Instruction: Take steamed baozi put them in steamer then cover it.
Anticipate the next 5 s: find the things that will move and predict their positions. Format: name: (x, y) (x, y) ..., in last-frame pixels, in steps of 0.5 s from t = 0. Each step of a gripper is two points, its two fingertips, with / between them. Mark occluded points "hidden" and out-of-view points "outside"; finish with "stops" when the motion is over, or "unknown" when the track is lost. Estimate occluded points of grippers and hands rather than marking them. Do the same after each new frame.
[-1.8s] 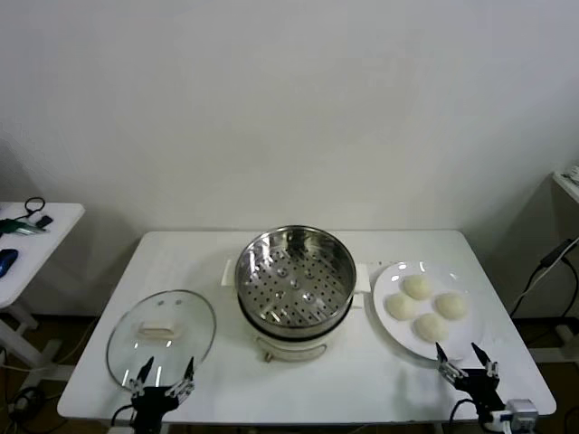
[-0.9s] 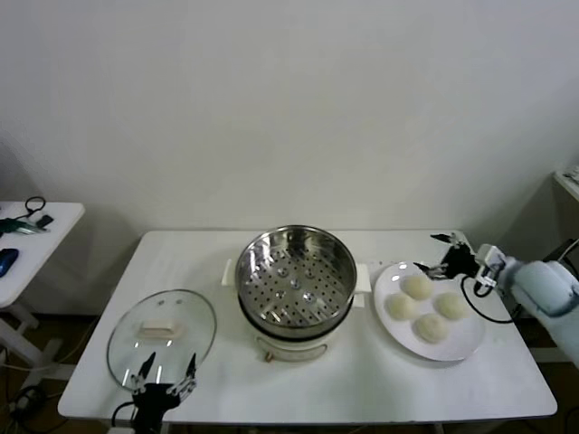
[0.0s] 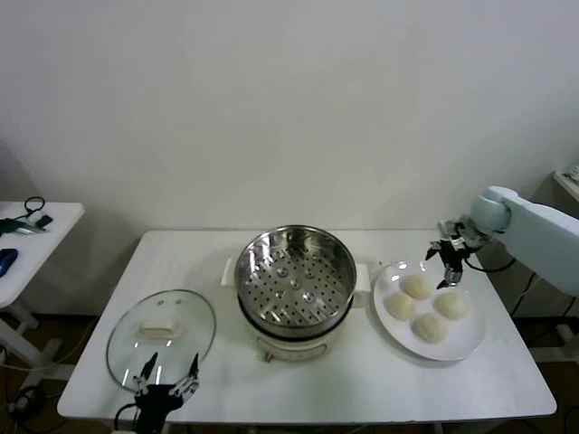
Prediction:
white baozi: (416, 287) (416, 287) (415, 287) (401, 247) (381, 219) (339, 234) (297, 250) (297, 257) stops
right gripper: (436, 288)/(426, 259) (425, 295)/(416, 268) (421, 298)/(413, 273) (406, 260)/(396, 236) (386, 231)/(373, 209) (349, 241)/(328, 225) (311, 250)/(283, 241) (317, 251)/(282, 239) (349, 245)/(314, 227) (393, 261)/(371, 235) (402, 296)/(389, 268)

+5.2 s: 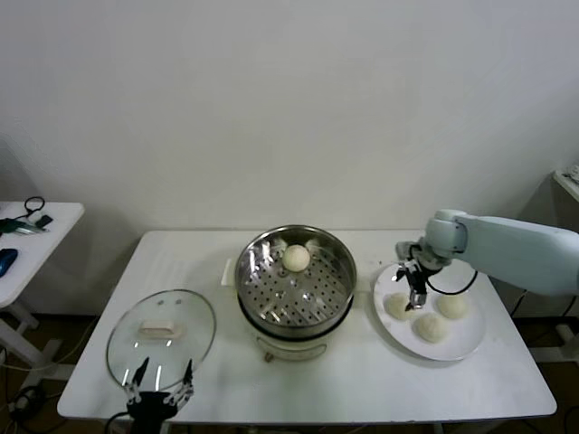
white baozi: (400, 306) (399, 306) (397, 301) (377, 234) (289, 246) (269, 275) (266, 278) stops
right gripper: (405, 310)/(396, 281) (405, 316)/(398, 289) (404, 310)/(399, 288) (382, 245)/(376, 222) (295, 259)/(290, 233) (271, 285)/(268, 260) (278, 282)/(270, 254) (327, 291)/(317, 261) (404, 309)/(392, 278) (436, 329)/(426, 297) (435, 338)/(426, 309)

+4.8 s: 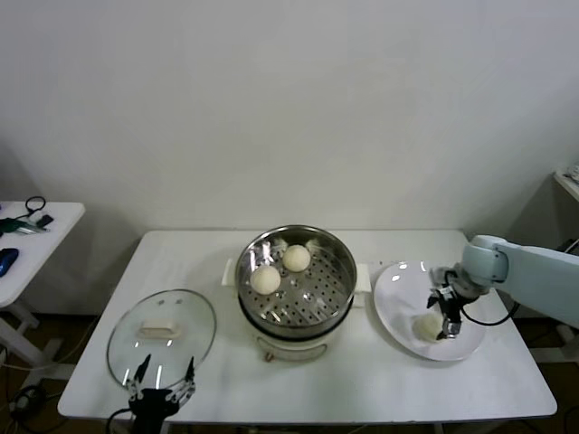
white baozi: (432, 327) (430, 325) (381, 278) (335, 250) (302, 299) (296, 303) (289, 307) stops
right gripper: (437, 339)/(427, 307) (432, 336)/(425, 312) (390, 287)/(372, 266) (349, 255)/(322, 239) (318, 296)/(287, 288) (337, 279)/(303, 266) (356, 262)/(319, 244) (413, 286)/(389, 262) (459, 308)/(445, 278) (460, 316)/(449, 288) (455, 312)/(448, 289)

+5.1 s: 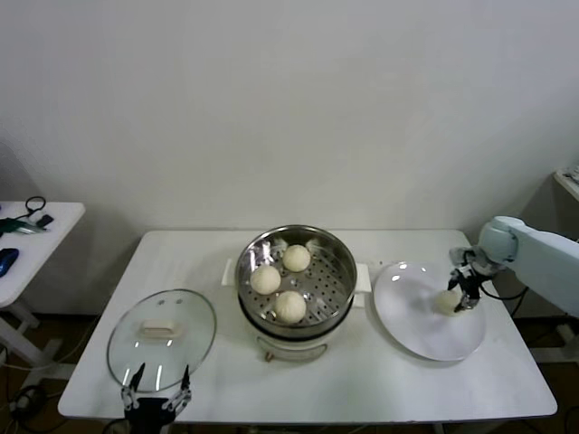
white baozi: (449, 303) (413, 247) (340, 244) (326, 277) (323, 280) stops
left gripper: (145, 363)/(188, 363) (147, 361)/(191, 363) (143, 357)/(186, 359) (143, 356)/(186, 358) (141, 357)/(185, 358) (135, 349)/(179, 349) (129, 336)/(174, 338) (121, 326)/(167, 331) (98, 322)/(144, 326) (116, 319)/(147, 329) (145, 317)/(158, 333)
right gripper: (454, 311)/(448, 289) (418, 256)/(411, 233) (346, 254)/(338, 230) (330, 286)/(326, 260) (326, 289)/(319, 260) (317, 251)/(314, 221) (335, 211)/(350, 184) (376, 224)/(404, 207) (411, 295)/(444, 288) (423, 325)/(459, 321) (431, 340)/(469, 338)

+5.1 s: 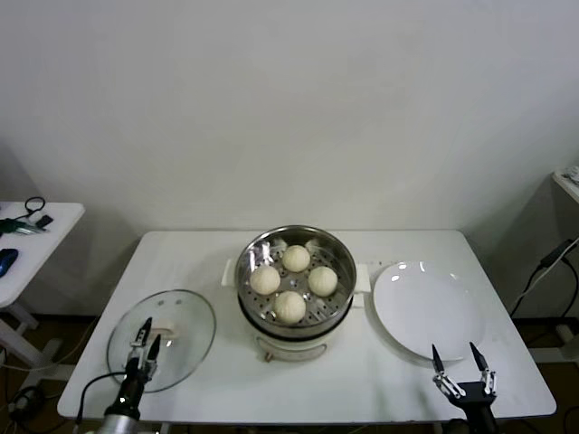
glass lid with white handle: (161, 340) (161, 339) (157, 335) (143, 316) (143, 282) (197, 266) (257, 266) (303, 269) (297, 274) stops
left gripper: (151, 316)/(160, 334) (152, 305)/(157, 329) (155, 309)/(157, 323) (140, 293)/(141, 305) (133, 256)/(135, 269) (187, 238)/(189, 250) (250, 237)/(251, 250) (298, 240)/(298, 252) (296, 246)/(297, 258) (299, 248)/(300, 260) (289, 241)/(292, 265)
right gripper: (432, 344)/(470, 342) (434, 348)/(472, 345) (432, 346)/(471, 344) (438, 343)/(477, 341) (437, 341)/(477, 340) (437, 337)/(476, 336) (438, 334)/(477, 332) stops

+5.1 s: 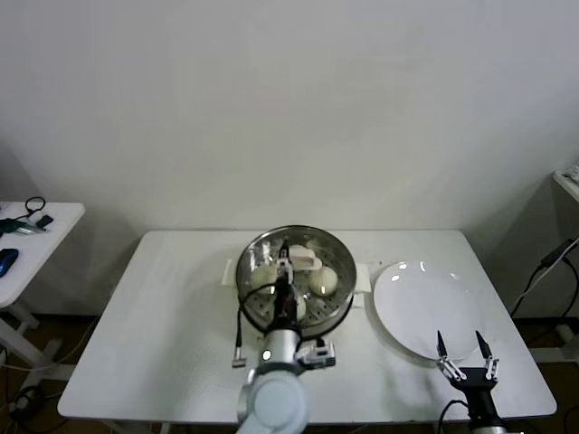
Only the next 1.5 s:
left gripper: (286, 239)/(289, 267) (234, 247)/(259, 268) (155, 279)/(198, 289) (137, 312)/(177, 313)

